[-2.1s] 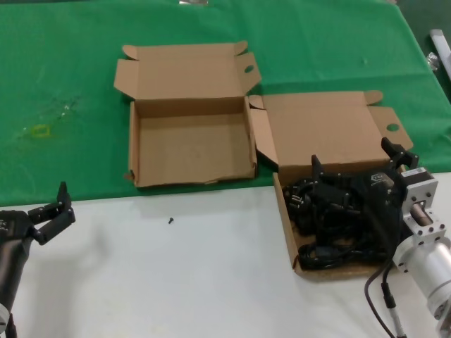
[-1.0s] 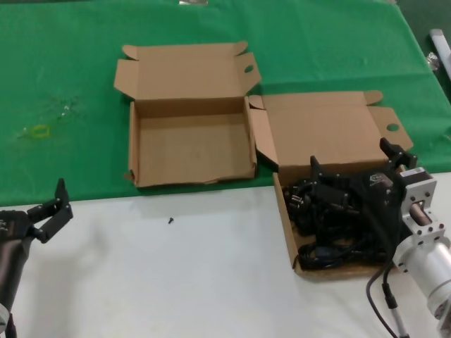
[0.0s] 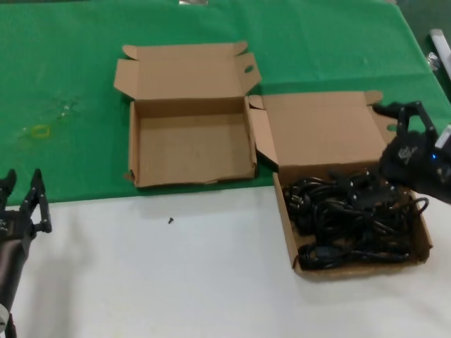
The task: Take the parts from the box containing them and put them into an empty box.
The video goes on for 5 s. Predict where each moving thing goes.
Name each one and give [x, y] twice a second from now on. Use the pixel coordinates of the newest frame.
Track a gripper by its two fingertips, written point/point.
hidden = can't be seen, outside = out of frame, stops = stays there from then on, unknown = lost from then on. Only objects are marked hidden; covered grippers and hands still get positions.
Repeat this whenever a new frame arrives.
bundled black power cord: [350, 213] [350, 213] [350, 213] [350, 213] [350, 212] [350, 189] [352, 161] [327, 135] [262, 111] [209, 108] [188, 113]
robot's left gripper: [13, 177]/[41, 175] [23, 175]/[31, 175] stops
robot's right gripper: [335, 172]/[377, 110] [376, 234]/[377, 159] [386, 241]/[378, 169] [381, 234]/[375, 175] [374, 223]/[371, 183] [372, 208]/[371, 193] [377, 187]/[377, 179] [349, 135]/[349, 127] [277, 120]/[277, 112] [221, 117]/[221, 110] [203, 120]/[203, 113]

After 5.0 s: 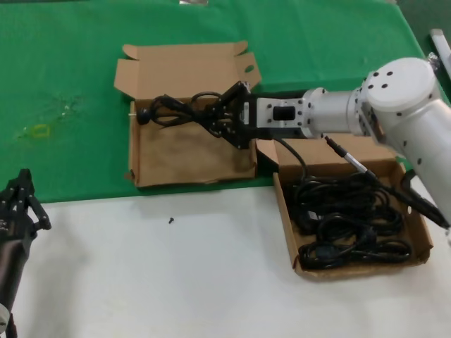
bundled black power cord: [188, 113] [192, 124] [195, 128] stops
robot's left gripper: [25, 175]/[30, 175] [25, 175]/[30, 175] [25, 175]/[30, 175] [25, 175]/[30, 175] [22, 175]/[32, 175] [14, 177]/[39, 175] outside/[55, 179] outside/[61, 182] outside/[64, 183] stops
robot's right gripper: [203, 120]/[203, 113] [202, 127]/[202, 118] [207, 127]/[208, 101] [220, 124]/[224, 76] [222, 134]/[233, 70] [224, 141]/[251, 79] [237, 145]/[279, 92] [262, 149]/[316, 109] [297, 156]/[361, 131] [318, 160]/[385, 143] [318, 160]/[385, 143]

